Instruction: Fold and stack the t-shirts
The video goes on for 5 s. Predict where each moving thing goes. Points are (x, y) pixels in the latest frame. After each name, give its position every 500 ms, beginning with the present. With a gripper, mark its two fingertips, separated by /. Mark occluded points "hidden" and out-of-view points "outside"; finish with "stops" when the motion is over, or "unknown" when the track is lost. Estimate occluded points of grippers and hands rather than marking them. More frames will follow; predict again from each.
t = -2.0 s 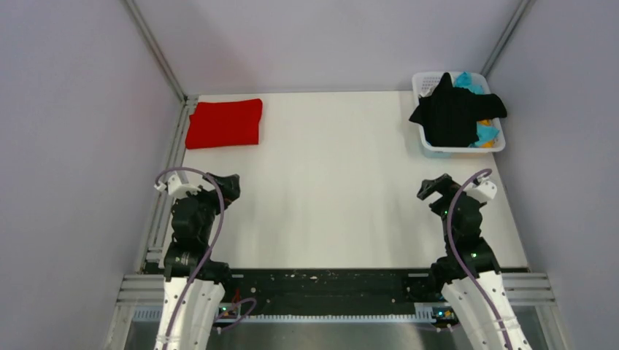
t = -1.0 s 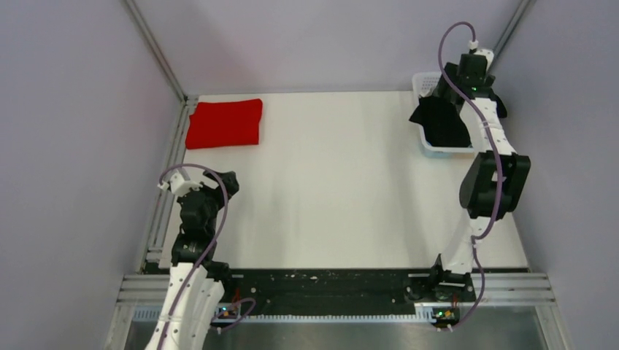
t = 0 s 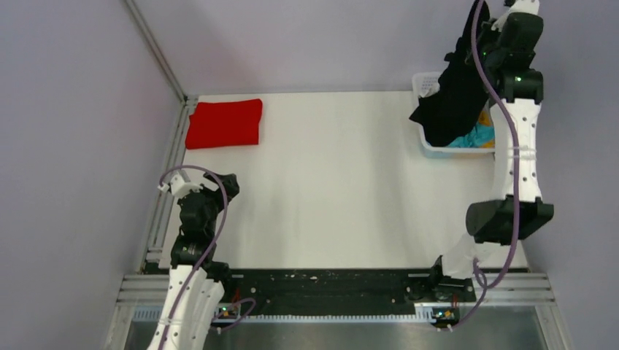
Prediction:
black t-shirt: (457, 89) (351, 89) (333, 163) (342, 172) (351, 172) (359, 172) (342, 182) (336, 186) (336, 187) (348, 182) (317, 167)
robot's left gripper: (215, 192)/(233, 175) (218, 194)/(235, 177) (224, 197)/(239, 179) (256, 209)/(272, 193) (279, 205)/(296, 195) (299, 187)/(299, 187) (266, 206)/(266, 206) (261, 213)/(261, 213) (262, 212)/(262, 212) (260, 177)/(260, 177) (219, 121)/(219, 121)
robot's right gripper: (468, 48)/(470, 48) (365, 36)/(366, 35) (376, 124)/(377, 124) (402, 133)/(429, 146) (421, 166)/(446, 182) (409, 180)/(432, 194) (388, 199)/(411, 209) (374, 212)/(394, 219) (382, 205)/(385, 207) (387, 173)/(388, 174) (401, 124)/(402, 124)

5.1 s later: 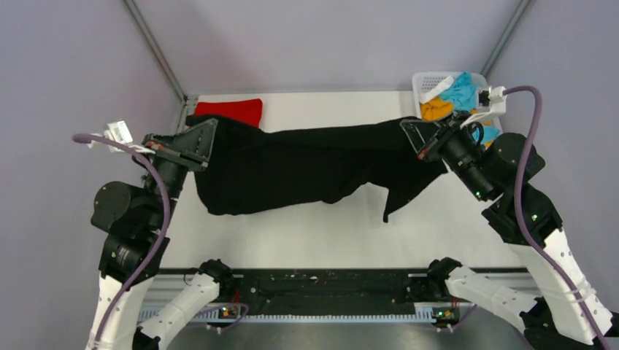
black t-shirt: (311, 164) (318, 122) (331, 76) (334, 116) (335, 166) (333, 174) stops
robot's left gripper: (214, 117)/(214, 117) (241, 66)/(241, 66) (238, 25)/(238, 25) (269, 148)/(269, 148) (273, 208)/(273, 208) (269, 228)/(269, 228) (262, 225)/(262, 225) (259, 225)/(259, 225) (237, 233)/(258, 217) (241, 242)/(263, 226) (246, 239)/(267, 224)
robot's right gripper: (402, 120)/(402, 120) (393, 93)/(394, 93) (399, 24)/(401, 24) (382, 135)/(382, 135) (383, 204)/(384, 204) (386, 219)/(389, 219) (390, 221)/(391, 221) (358, 202)/(377, 198) (377, 193)/(407, 194) (383, 229)/(409, 235) (393, 228)/(394, 228)

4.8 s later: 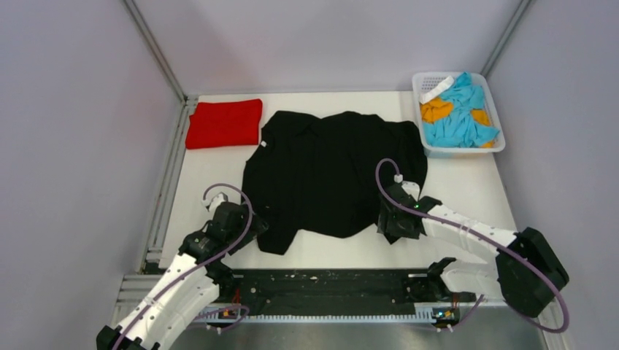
black t-shirt: (331, 178) (329, 176) (329, 173) (329, 174) (330, 168) (332, 151) (320, 178) (314, 203) (334, 209) (331, 205) (330, 202)
robot's left gripper: (244, 241)/(265, 225) (248, 239)/(269, 224) (259, 250)/(278, 239) (272, 246)/(282, 240) (270, 224)/(270, 224) (229, 146)/(229, 146) (145, 116)/(145, 116) (178, 90)/(178, 90) (262, 118)/(262, 118) (273, 119)/(273, 119) (268, 106)/(289, 100)
robot's right gripper: (383, 230)/(403, 233) (421, 215)/(422, 215) (433, 210)/(433, 211) (427, 211)/(427, 212) (423, 204)/(424, 204) (445, 139)/(446, 139) (511, 110)/(512, 110) (481, 117)/(482, 117) (418, 145)/(419, 145) (412, 140)/(413, 140) (408, 126)/(420, 130)

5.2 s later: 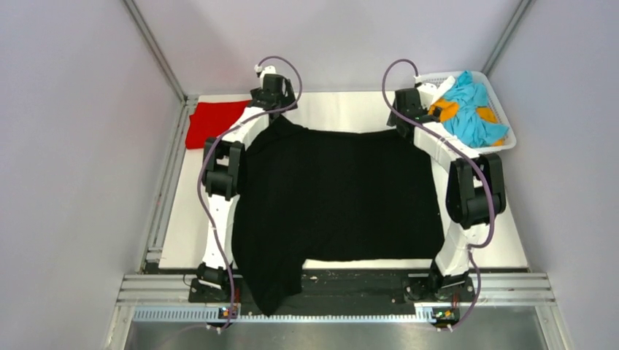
robot's left gripper: (268, 110)/(291, 103) (273, 128)/(294, 119) (280, 123)/(299, 112) (294, 108)/(309, 95) (282, 110)/(301, 99) (279, 114)/(298, 104) (274, 117)/(291, 104) (277, 99)/(290, 84) (264, 95)/(278, 80) (278, 134)/(301, 125) (275, 172)/(298, 164)
robot's right gripper: (399, 120)/(425, 129) (364, 147)/(391, 149) (356, 169)/(381, 169) (359, 170)/(384, 171) (361, 169)/(385, 171) (361, 170)/(386, 172) (362, 171)/(386, 172) (362, 171)/(387, 172) (366, 168)/(392, 170) (373, 158)/(399, 163) (367, 144)/(390, 150)

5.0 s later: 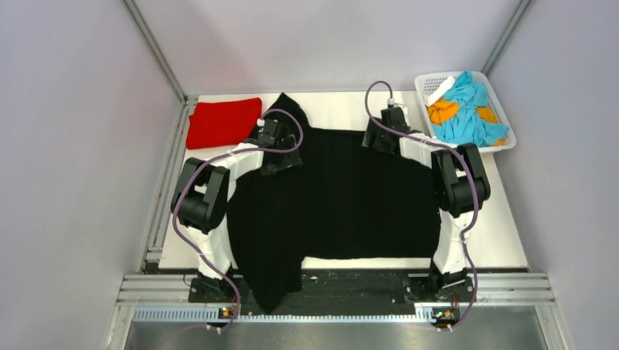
black t-shirt: (329, 197) (327, 190) (328, 187) (329, 186) (329, 180) (328, 173) stops
robot's left gripper: (275, 172)/(298, 164) (273, 171)/(296, 163) (272, 169)/(295, 162) (272, 163)/(295, 156) (276, 148)/(297, 140) (283, 136)/(304, 127) (278, 161)/(304, 154) (253, 241)/(277, 232) (261, 257)/(276, 251) (270, 256)/(270, 256) (272, 255)/(272, 255)
robot's right gripper: (366, 143)/(390, 149) (368, 123)/(391, 128) (373, 98)/(395, 103) (377, 140)/(402, 145) (380, 149)/(405, 154) (383, 136)/(407, 142) (385, 145)/(413, 150) (388, 161)/(416, 166) (388, 161)/(415, 167) (398, 164)/(426, 173) (416, 192)/(441, 209)

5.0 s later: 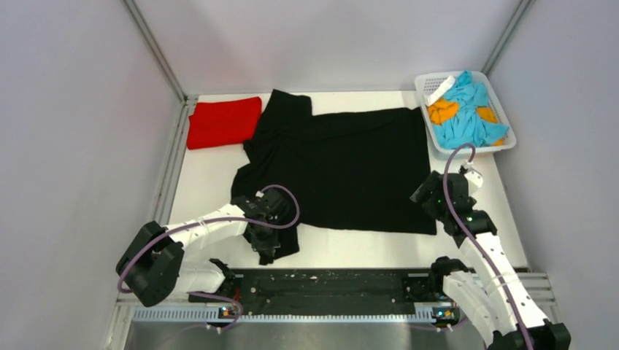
black t-shirt: (330, 172) (332, 170) (333, 169) (333, 168) (331, 173) (331, 175) (332, 172) (334, 169) (335, 165) stops
robot's left gripper: (273, 255)/(273, 255) (289, 244)/(289, 244) (296, 236)/(296, 236) (294, 233)/(294, 233) (278, 250)/(278, 250) (273, 258)/(273, 258) (281, 234)/(281, 234) (279, 185)/(279, 185) (279, 163)/(279, 163) (272, 152)/(274, 151) (259, 149)/(282, 138)
robot's right gripper: (417, 193)/(441, 211) (412, 218)/(431, 239) (415, 220)/(425, 232) (422, 221)/(422, 222) (423, 219)/(423, 219) (432, 221)/(433, 222) (429, 224)/(429, 224) (427, 205)/(428, 206) (423, 184)/(423, 185) (423, 173)/(425, 174) (406, 151)/(431, 166)

